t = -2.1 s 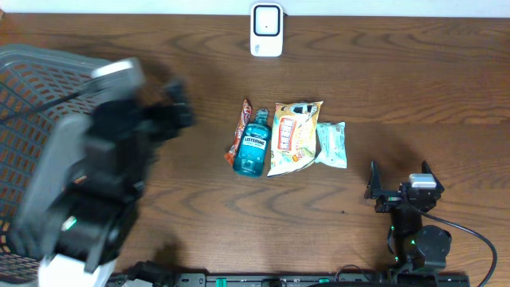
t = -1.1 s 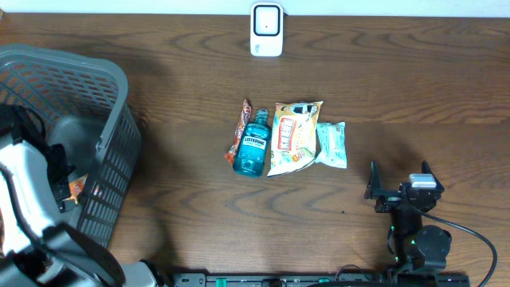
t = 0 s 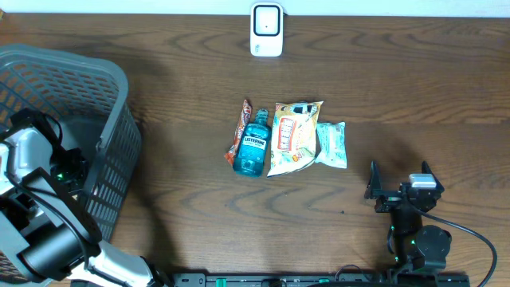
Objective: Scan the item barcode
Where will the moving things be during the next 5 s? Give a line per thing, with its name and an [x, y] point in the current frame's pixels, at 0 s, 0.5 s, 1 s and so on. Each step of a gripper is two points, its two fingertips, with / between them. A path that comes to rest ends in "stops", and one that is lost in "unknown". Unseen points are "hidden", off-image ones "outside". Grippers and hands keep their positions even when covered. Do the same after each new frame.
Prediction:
small orange tissue pack: hidden hidden hidden [232, 145] hidden hidden [295, 192] stops
robot's left gripper: [85, 191]/[84, 182] [28, 143]/[27, 130] [150, 126]/[158, 118] [261, 171]/[272, 171] [288, 194]/[302, 197] [272, 187]/[310, 195] [204, 42]/[260, 46] [70, 16]/[147, 6] [20, 107]/[96, 90] outside/[65, 193] [7, 251]/[76, 255]
robot's right gripper: [375, 162]/[420, 162] [375, 162]/[420, 162] [375, 162]/[420, 162] [375, 162]/[420, 162] [375, 162]/[420, 162] [375, 162]/[420, 162] [375, 162]/[420, 162] [375, 162]/[420, 162] [375, 162]/[420, 162] [371, 160]/[406, 164] [352, 168]/[368, 168]

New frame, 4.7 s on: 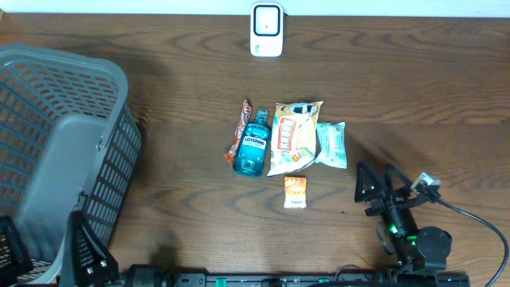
small orange tissue pack: [295, 192] [295, 192] [295, 192] [295, 192] [295, 192] [294, 193] [286, 196] [277, 197] [276, 197] [275, 184] [274, 137]
robot's left gripper: [6, 213]/[77, 207] outside/[68, 280] outside outside outside outside outside outside outside outside outside/[21, 218]
robot's right gripper: [361, 163]/[385, 165] [348, 172]/[362, 167] [322, 189]/[336, 187] [313, 181]/[345, 191] [296, 179]/[319, 185] [293, 192]/[306, 195] [292, 196]/[292, 196] [279, 196]/[279, 196] [279, 196]/[279, 196] [277, 188]/[277, 188] [273, 138]/[273, 138]

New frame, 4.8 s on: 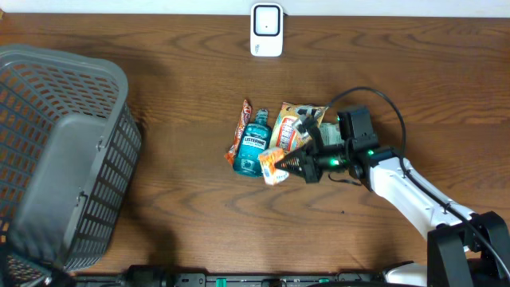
small orange tissue pack: [273, 166] [276, 94] hidden hidden hidden hidden hidden hidden hidden hidden hidden
robot's left gripper: outside/[2, 242] [12, 225]/[44, 198] [85, 183]/[138, 180] [114, 171]/[165, 175] [130, 165]/[180, 176] [155, 167]/[196, 178] [157, 172]/[197, 181] [159, 175]/[198, 184] [165, 200]/[202, 207] stops
robot's right gripper: [276, 163]/[276, 163] [282, 77]/[282, 77] [279, 29]/[279, 29] [276, 14]/[276, 14] [294, 25]/[294, 25] outside [507, 86]/[507, 86] outside outside [391, 61]/[420, 74] [320, 121]/[346, 119]

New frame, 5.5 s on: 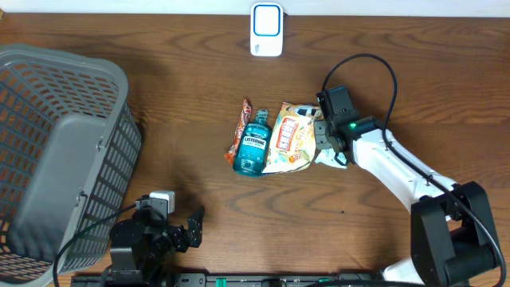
light teal wipes packet: [331, 144] [333, 147] [335, 151] [303, 151] [288, 141] [290, 140] [307, 137] [304, 137] [288, 136] [279, 131] [276, 120]
robot's right gripper: [322, 132]/[341, 129] [315, 142]/[333, 139] [332, 149]/[332, 149] [297, 150]/[297, 150] [287, 139]/[287, 139] [287, 138]/[288, 138] [306, 131]/[306, 131] [315, 139]/[315, 139] [305, 143]/[305, 143] [286, 123]/[286, 123] [288, 124]/[288, 124]

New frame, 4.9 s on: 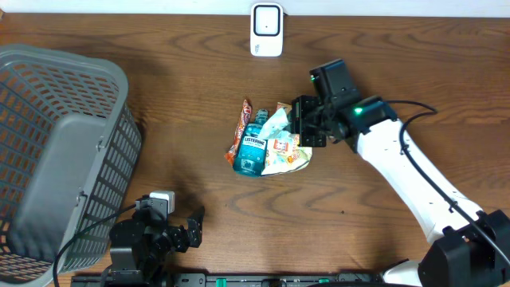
light teal wipes packet: [277, 126] [266, 73] [251, 49] [264, 42] [261, 34] [272, 33] [316, 33] [389, 42] [490, 139] [507, 170] [507, 173]
robot's right gripper: [286, 125]/[286, 125] [264, 70]/[264, 70] [248, 46]/[248, 46] [263, 39]/[263, 39] [261, 32]/[261, 32] [273, 30]/[273, 30] [275, 30]/[275, 30] [403, 29]/[403, 29] outside outside [344, 68]/[379, 85]

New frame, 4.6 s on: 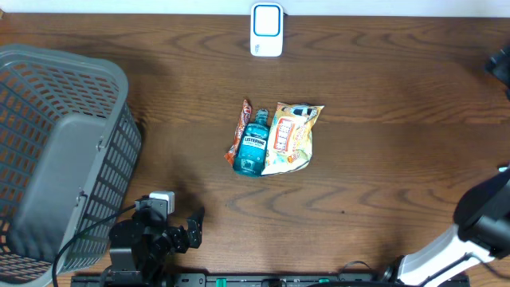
yellow snack bag: [290, 139] [290, 139] [295, 139] [306, 138] [286, 129] [283, 122] [281, 118] [278, 113] [281, 103] [295, 86] [288, 100]
robot's right gripper: [495, 62]/outside [309, 87]/[345, 96] [273, 141]/[308, 134] [302, 146]/[302, 146] [283, 132]/[283, 132] [277, 127]/[277, 127] [277, 127]/[277, 127] [272, 110]/[272, 110] [274, 101]/[274, 101] [292, 92]/[292, 92] [279, 106]/[279, 106]

